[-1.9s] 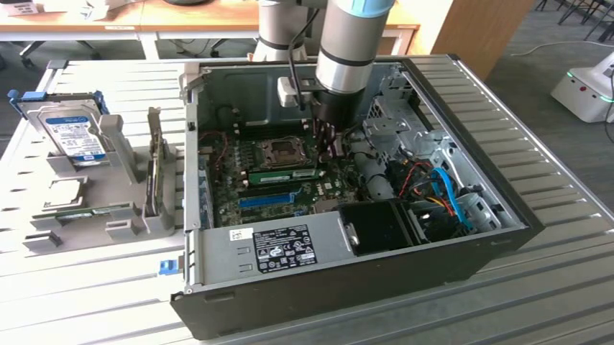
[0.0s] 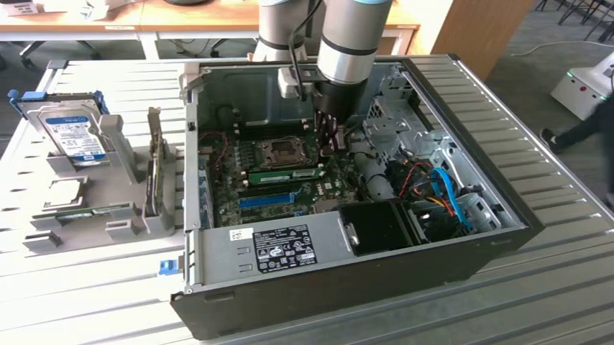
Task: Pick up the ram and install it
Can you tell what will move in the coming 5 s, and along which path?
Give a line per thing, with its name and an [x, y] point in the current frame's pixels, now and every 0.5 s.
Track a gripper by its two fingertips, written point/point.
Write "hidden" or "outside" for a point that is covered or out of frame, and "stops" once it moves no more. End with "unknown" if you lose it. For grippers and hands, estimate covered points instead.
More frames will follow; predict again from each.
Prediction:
robot gripper: [321, 156]/[326, 155] [317, 157]/[321, 156] [312, 157]/[317, 156] [303, 158]/[308, 157] [294, 160]/[298, 159] [284, 161]/[289, 160] [275, 162]/[280, 161] [271, 163]/[275, 162] [268, 164]/[272, 163] stops

